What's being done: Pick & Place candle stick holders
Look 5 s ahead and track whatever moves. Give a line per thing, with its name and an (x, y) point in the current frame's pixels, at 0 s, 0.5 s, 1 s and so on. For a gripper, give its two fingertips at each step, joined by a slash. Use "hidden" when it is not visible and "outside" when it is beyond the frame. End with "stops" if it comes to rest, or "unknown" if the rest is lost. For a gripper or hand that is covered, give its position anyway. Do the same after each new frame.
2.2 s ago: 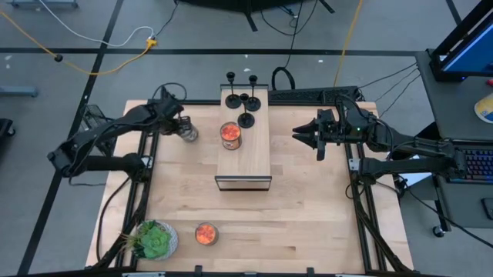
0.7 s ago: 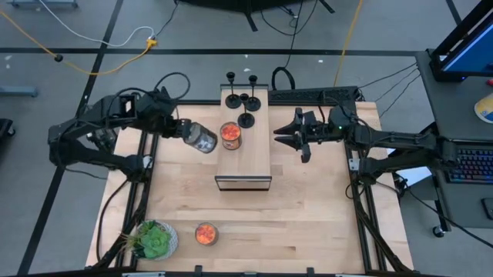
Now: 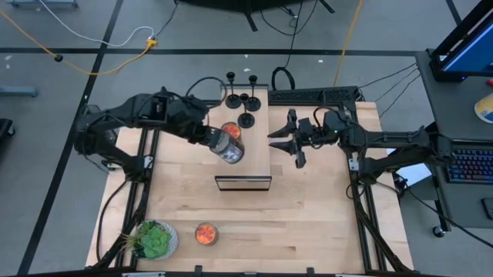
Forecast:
gray glass candle jar: (229, 148) (242, 149) (243, 149) (246, 149) (249, 150) (250, 152) (251, 153) (251, 152) (252, 152) (253, 151) (253, 147)
robot's left gripper: (216, 139)/(216, 139) (230, 139)/(230, 139) (231, 138)/(231, 138) (232, 137)/(232, 137) (240, 142)/(240, 142) (242, 141)/(242, 141) (243, 140)/(243, 140) (244, 139)/(244, 139) (244, 139)/(244, 139) (247, 137)/(247, 137) (249, 136)/(249, 136)
robot's right gripper: (268, 143)/(267, 136) (258, 152)/(256, 137) (255, 153)/(255, 133) (252, 156)/(252, 136) (248, 161)/(248, 140) (248, 162)/(247, 142) (248, 164)/(246, 144) stops

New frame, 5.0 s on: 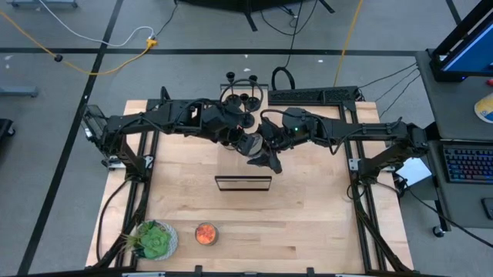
gray glass candle jar: (253, 147) (253, 147) (255, 148) (257, 146) (257, 145) (257, 144) (256, 143) (255, 142) (255, 141) (256, 139) (256, 137)
robot's left gripper: (249, 136)/(249, 136) (248, 137)/(248, 137) (246, 133)/(250, 136) (250, 138)/(254, 142) (253, 142)/(256, 145) (252, 145)/(255, 148) (247, 141)/(249, 144) (242, 140)/(243, 145) (240, 141)/(242, 145) (223, 140)/(225, 145) (208, 125)/(211, 129)
robot's right gripper: (246, 163)/(244, 145) (246, 163)/(244, 145) (249, 163)/(247, 146) (249, 160)/(248, 143) (249, 159)/(248, 141) (248, 157)/(248, 140) (248, 157)/(248, 140) (248, 156)/(248, 139) (247, 154)/(247, 137) (247, 152)/(248, 135) (246, 148)/(249, 132)

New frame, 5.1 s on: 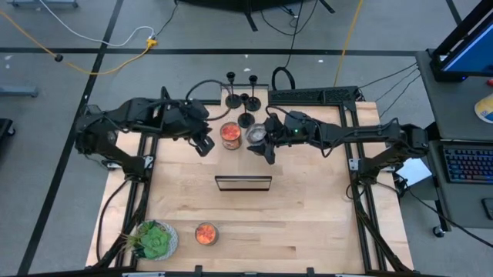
robot's right gripper: (246, 146)/(249, 131) (248, 139)/(254, 125) (246, 137)/(253, 124) (245, 138)/(252, 125) (245, 139)/(252, 125) (245, 138)/(252, 123) (244, 136)/(250, 120) (260, 135)/(266, 120) (273, 139)/(275, 136) (269, 140)/(269, 140) (267, 139)/(267, 139)

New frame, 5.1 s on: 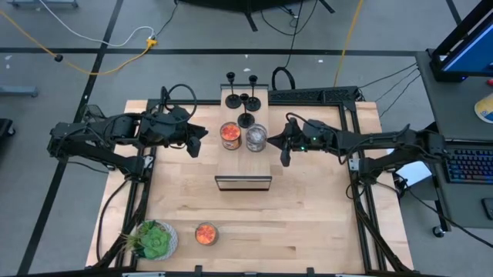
orange glass candle jar: (206, 234) (206, 234) (206, 234) (206, 234) (206, 234) (206, 234) (207, 234) (207, 233) (214, 230) (222, 234) (231, 205)
robot's left gripper: (206, 128)/(208, 131) (207, 133)/(210, 137) (205, 179)/(206, 182) (195, 207)/(197, 211) (197, 212)/(200, 216) (196, 214)/(204, 223) (197, 216)/(204, 226) (201, 216)/(205, 223) (208, 217)/(208, 217) (212, 223)/(212, 223) (225, 197)/(225, 197)
robot's right gripper: (266, 139)/(266, 139) (271, 136)/(271, 136) (290, 129)/(290, 129) (295, 129)/(295, 128) (299, 132)/(301, 128) (300, 136)/(303, 130) stops

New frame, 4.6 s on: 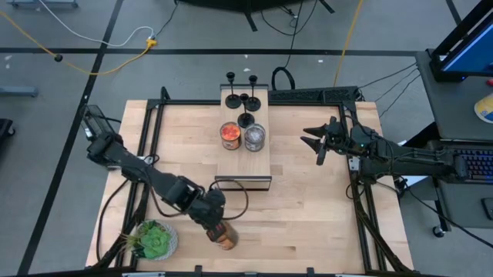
orange glass candle jar: (223, 235) (233, 197) (240, 163) (240, 158) stops
robot's left gripper: (216, 223)/(216, 223) (226, 188)/(226, 188) (227, 154)/(227, 154) (229, 149)/(229, 149) (231, 148)/(231, 148) (231, 146)/(231, 146) (232, 146)/(233, 146) (234, 145)/(235, 145) (232, 139)/(232, 140) (204, 134)/(205, 134) (204, 160)/(204, 161)

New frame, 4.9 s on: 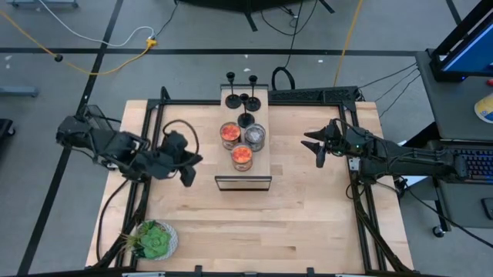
robot's left gripper: (203, 156)/(203, 157) (201, 167)/(202, 168) (185, 157)/(185, 157) (187, 160)/(187, 161) (193, 166)/(193, 166) (193, 162)/(193, 162) (193, 162)/(193, 162) (192, 159)/(192, 159) stops
robot's right gripper: (301, 141)/(304, 134) (301, 141)/(303, 134) (299, 149)/(300, 141) (308, 149)/(308, 141) (305, 154)/(305, 148) (309, 155)/(309, 148) stops

